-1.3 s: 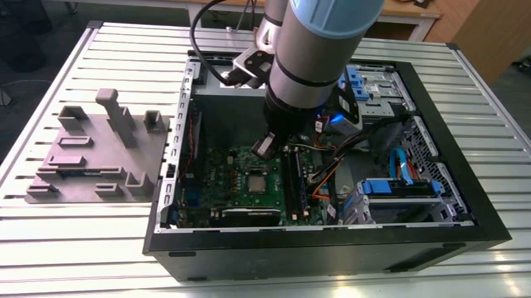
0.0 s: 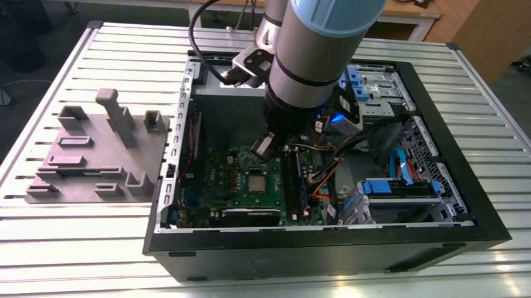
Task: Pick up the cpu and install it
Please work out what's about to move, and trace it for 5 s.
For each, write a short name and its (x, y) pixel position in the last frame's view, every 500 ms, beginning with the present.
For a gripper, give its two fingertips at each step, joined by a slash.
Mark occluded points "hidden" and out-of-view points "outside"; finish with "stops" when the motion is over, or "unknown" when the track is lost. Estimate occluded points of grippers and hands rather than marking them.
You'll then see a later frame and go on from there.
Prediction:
metal CPU socket retention bracket: (257, 164) (257, 170) (257, 175) (257, 181) stops
gripper: (274, 152)/(274, 153) (274, 152)/(274, 152) (274, 152)/(274, 152) (274, 152)/(274, 152) (274, 156)/(274, 156) (271, 160)/(271, 160) (267, 165)/(267, 165) (267, 167)/(267, 167) stops

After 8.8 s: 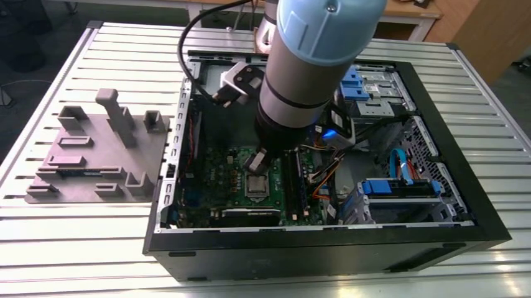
gripper: (267, 163)/(267, 163) (267, 161)/(267, 161) (265, 161)/(265, 161) (260, 161)/(260, 161) (259, 160)/(259, 160) (259, 158)/(259, 158) (259, 155)/(259, 155) (265, 155)/(265, 155) (266, 155)/(266, 155) (260, 157)/(260, 157) (260, 160)/(260, 160)

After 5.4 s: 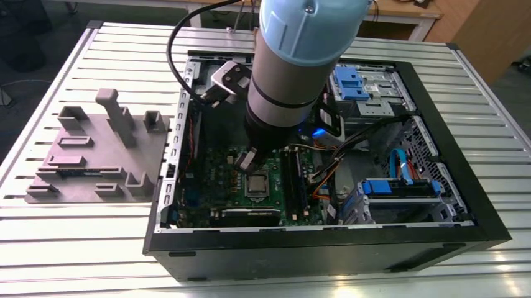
gripper: (260, 161)/(260, 161) (260, 162)/(260, 162) (260, 162)/(260, 162) (260, 162)/(260, 162) (260, 157)/(259, 157) (263, 156)/(263, 156) (269, 155)/(269, 155) (269, 156)/(269, 156) (271, 156)/(270, 156) (274, 157)/(274, 157) (275, 158)/(275, 158)

